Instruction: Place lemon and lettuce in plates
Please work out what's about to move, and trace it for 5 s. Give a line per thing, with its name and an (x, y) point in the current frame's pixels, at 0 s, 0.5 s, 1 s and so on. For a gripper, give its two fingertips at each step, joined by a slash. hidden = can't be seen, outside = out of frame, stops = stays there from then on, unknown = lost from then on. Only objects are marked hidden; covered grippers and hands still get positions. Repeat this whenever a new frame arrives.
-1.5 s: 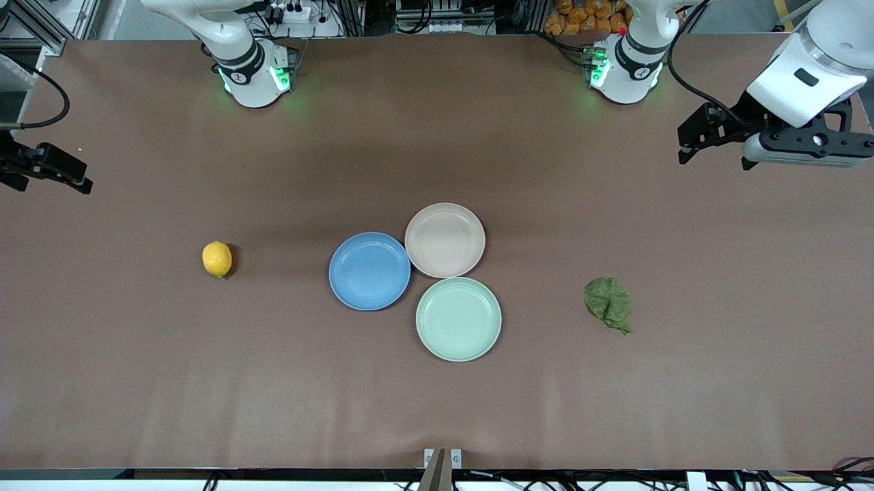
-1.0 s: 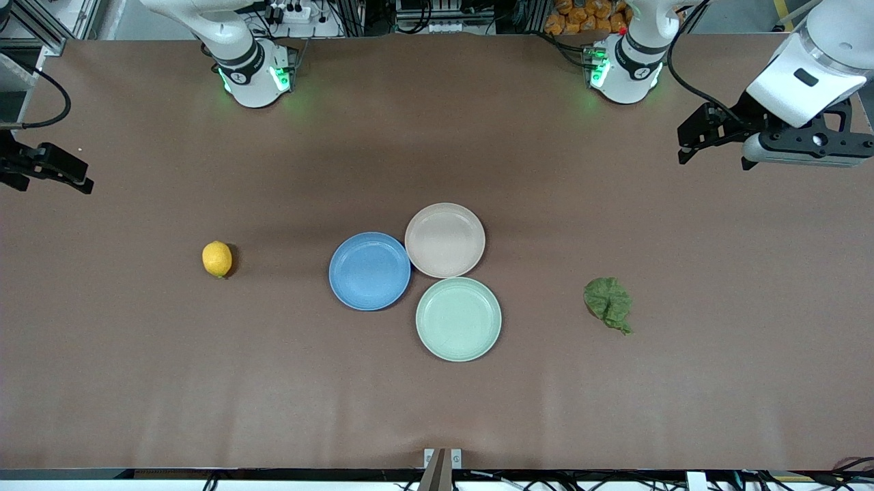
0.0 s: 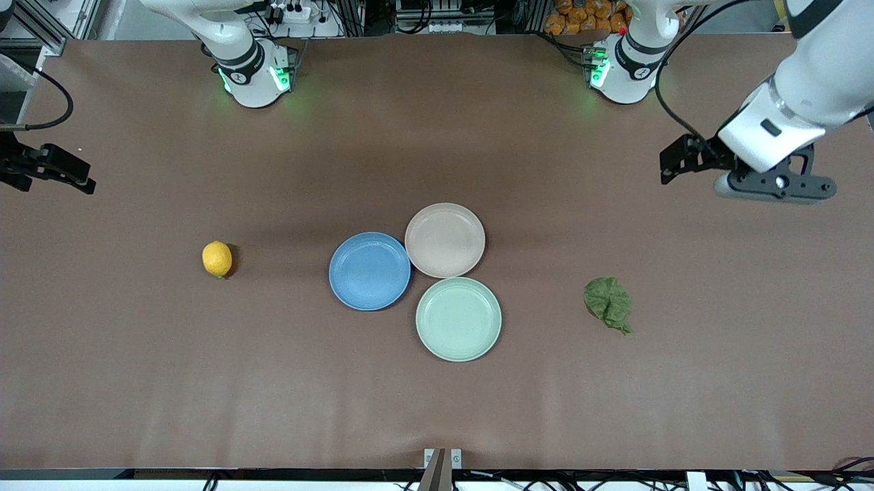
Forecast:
yellow lemon: (217, 259) (217, 259) (217, 259) (217, 259) (217, 259) (217, 259) (217, 259) (219, 261) (243, 268) (291, 274) (324, 276)
robot's left gripper: (664, 182)/(718, 187) (651, 238)/(700, 242) (636, 272)/(682, 275) (620, 299)/(661, 300) (614, 313)/(653, 309) (600, 319)/(636, 313) (587, 316)/(621, 311) (591, 315)/(626, 311) (591, 313)/(626, 309) (592, 311)/(620, 308) (610, 312)/(614, 311)
robot's right gripper: (32, 186)/(91, 188) (54, 203)/(109, 205) (110, 236)/(157, 235) (151, 251)/(192, 250) (173, 258)/(210, 257) (192, 260)/(228, 258) (207, 264)/(240, 262) (214, 267)/(236, 265) (231, 273)/(254, 270) (283, 278)/(306, 276) (331, 282)/(353, 282)

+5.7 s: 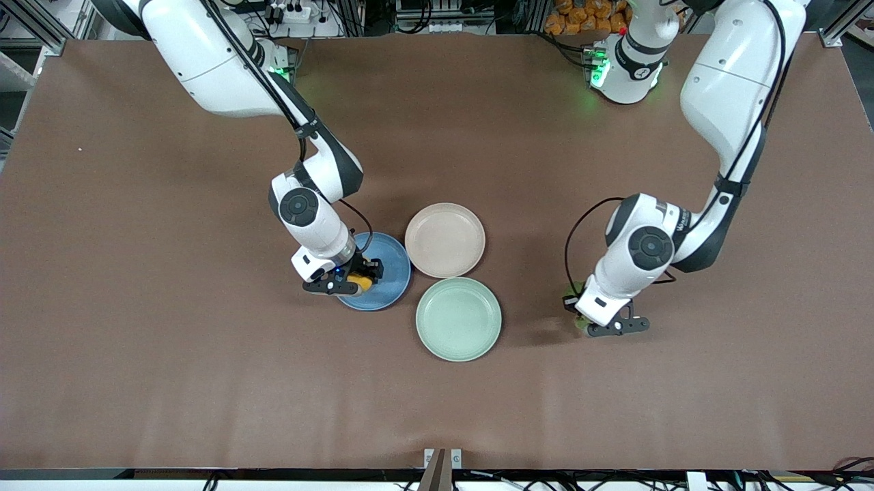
green lettuce leaf: (590, 308) (541, 280) (493, 253) (449, 228) stops
robot's left gripper: (578, 312)/(580, 312) (525, 286)/(527, 286) (471, 248)/(473, 248) (445, 224)/(449, 223) (438, 230)/(467, 225) (466, 259)/(502, 252) (517, 283)/(553, 275) (546, 273)/(584, 265) (569, 268)/(608, 262) (616, 255)/(657, 254) (638, 251)/(684, 250)
robot's right gripper: (350, 279)/(375, 280) (324, 275)/(360, 281) (255, 265)/(297, 268) (155, 263)/(201, 265) (105, 250)/(154, 254) (61, 220)/(114, 227) (33, 195)/(88, 203) (8, 190)/(67, 198) (13, 190)/(73, 197) (33, 189)/(91, 194) (35, 189)/(94, 194)

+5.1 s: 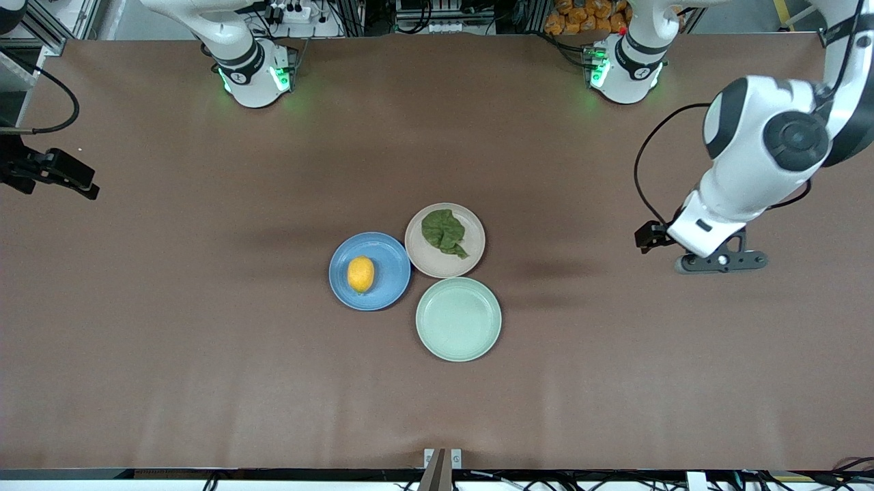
robot's left gripper: (644, 251)/(690, 248) (673, 217)/(726, 217) (697, 176)/(755, 175) (706, 166)/(765, 166) (707, 165)/(766, 164) (705, 164)/(764, 164) (703, 164)/(761, 164) (702, 165)/(761, 165) (701, 165)/(759, 165) (693, 163)/(750, 165) (690, 162)/(746, 164)

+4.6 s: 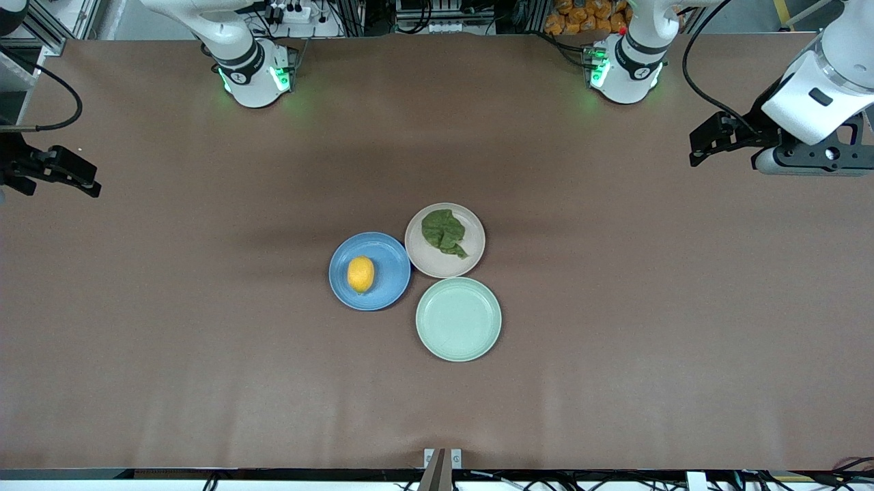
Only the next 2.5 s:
robot's right gripper: (36, 190)/(96, 191) (35, 189)/(95, 191) (51, 185)/(105, 192) stops

